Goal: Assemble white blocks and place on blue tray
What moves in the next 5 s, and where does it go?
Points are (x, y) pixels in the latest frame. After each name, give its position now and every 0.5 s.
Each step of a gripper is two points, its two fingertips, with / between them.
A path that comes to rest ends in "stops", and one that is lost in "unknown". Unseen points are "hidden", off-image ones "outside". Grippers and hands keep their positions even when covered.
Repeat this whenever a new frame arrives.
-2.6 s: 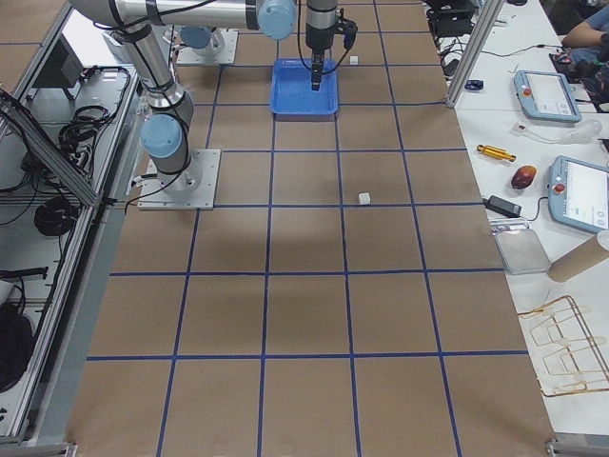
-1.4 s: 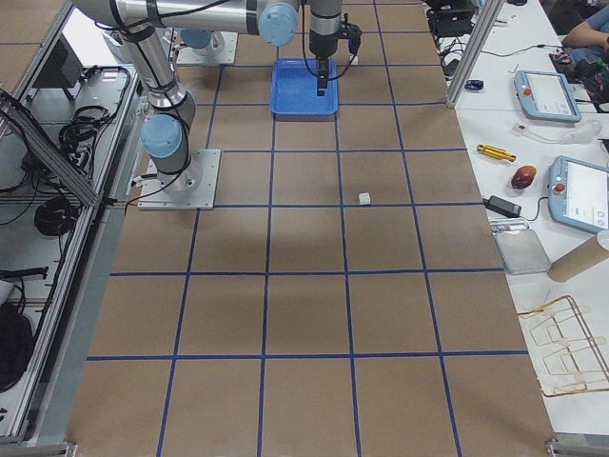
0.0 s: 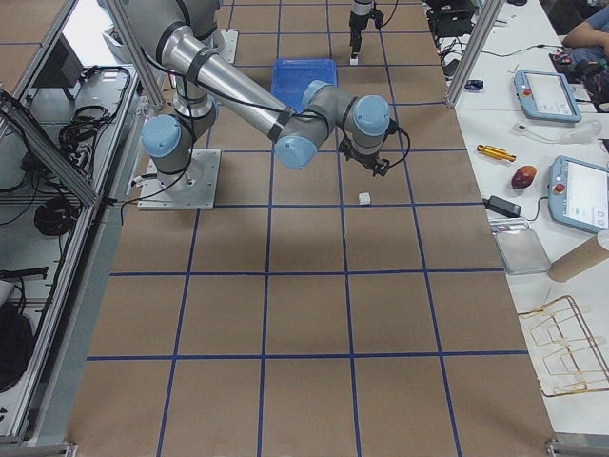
white block: (354, 60) (354, 60) (354, 60) (356, 56) (352, 54) (340, 56) (326, 65) (312, 75) (306, 80) (301, 84) (297, 88)
robot's left gripper: (352, 46)/(353, 58) (351, 53)/(353, 64) (352, 57)/(353, 64) (354, 57)/(354, 61) (353, 48)/(354, 53) (341, 50)/(341, 55) (324, 58)/(324, 63) (310, 71)/(310, 76) (306, 78)/(306, 83) (298, 82)/(298, 87) (296, 85)/(295, 90)
robot's right gripper: (350, 158)/(374, 173) (347, 172)/(374, 182) (345, 185)/(372, 188) (349, 197)/(376, 199) (354, 205)/(380, 205) (354, 204)/(380, 200) (353, 202)/(378, 199) (353, 202)/(376, 200) (360, 202)/(369, 201) (362, 192)/(372, 192) (359, 161)/(369, 162)

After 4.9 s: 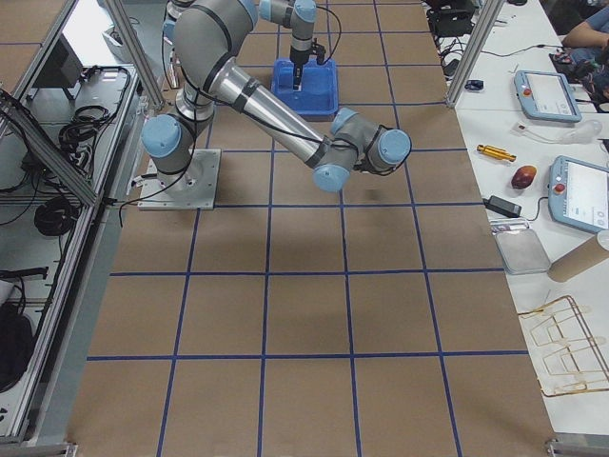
robot's left gripper: (296, 84)/(295, 90) (296, 82)/(295, 92) (301, 74)/(301, 85) (304, 66)/(305, 76) (298, 67)/(299, 74) (295, 73)/(295, 73) (295, 77)/(295, 77) stops
robot's right gripper: (361, 166)/(371, 167) (349, 138)/(358, 139) (341, 123)/(350, 123) (330, 106)/(339, 106) (321, 97)/(330, 98) (314, 93)/(322, 94) (307, 94)/(315, 95) (301, 94)/(310, 95) (299, 95)/(308, 96) stops

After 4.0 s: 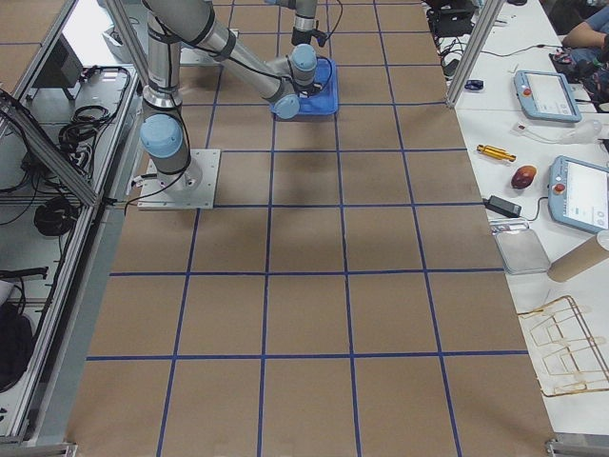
robot's right gripper: (299, 95)/(308, 95) (297, 95)/(305, 95) (295, 94)/(304, 94) (293, 95)/(301, 96) (293, 95)/(301, 95) (293, 94)/(301, 95) (293, 95)/(301, 95) (293, 94)/(301, 95) (290, 93)/(304, 94) (286, 91)/(306, 92) (289, 87)/(310, 91)

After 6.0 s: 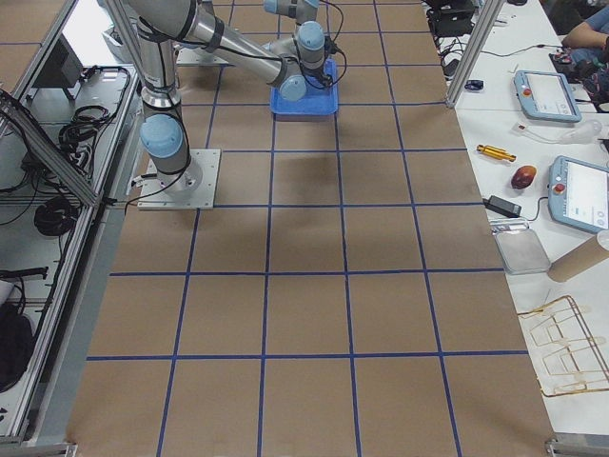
robot's left gripper: (296, 85)/(296, 85) (297, 85)/(297, 85) (297, 85)/(297, 85) (297, 85)/(297, 85) (296, 85)/(296, 85) (298, 84)/(298, 84) (307, 75)/(307, 75) (313, 55)/(313, 55) (316, 27)/(316, 27) (315, 5)/(315, 5) outside
robot's right gripper: (305, 76)/(324, 88) (326, 68)/(341, 86) (338, 79)/(346, 99) (343, 68)/(342, 89) (338, 59)/(333, 78) (331, 58)/(326, 77) (328, 62)/(322, 81) stops

